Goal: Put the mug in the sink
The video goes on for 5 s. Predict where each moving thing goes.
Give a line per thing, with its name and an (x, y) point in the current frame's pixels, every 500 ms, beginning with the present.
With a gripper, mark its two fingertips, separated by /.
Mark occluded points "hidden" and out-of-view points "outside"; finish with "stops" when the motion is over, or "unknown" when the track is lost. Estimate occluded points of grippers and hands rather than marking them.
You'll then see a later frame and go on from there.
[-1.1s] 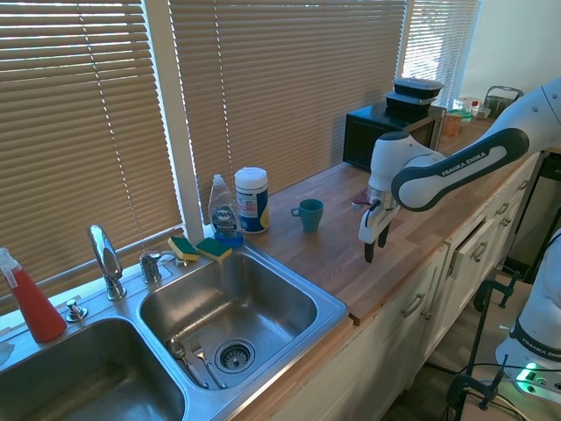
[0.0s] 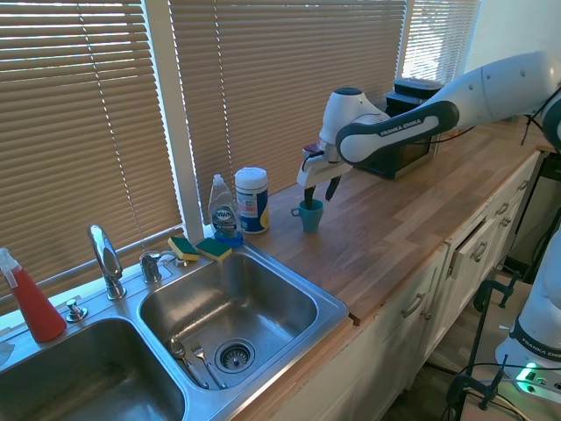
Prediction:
teal mug: (309, 216) (310, 216) (310, 216) (310, 217) (311, 218) (295, 231) (277, 245) (259, 260) (254, 290) (251, 315) (251, 319)
robot gripper: (309, 210)/(328, 201) (304, 217)/(324, 207) (300, 224)/(319, 214) (296, 231)/(315, 221) (299, 230)/(305, 226) (284, 242)/(289, 239) (266, 256)/(271, 252) (249, 270)/(255, 267) (245, 300)/(250, 296) (241, 325)/(247, 321) (241, 330)/(250, 323)

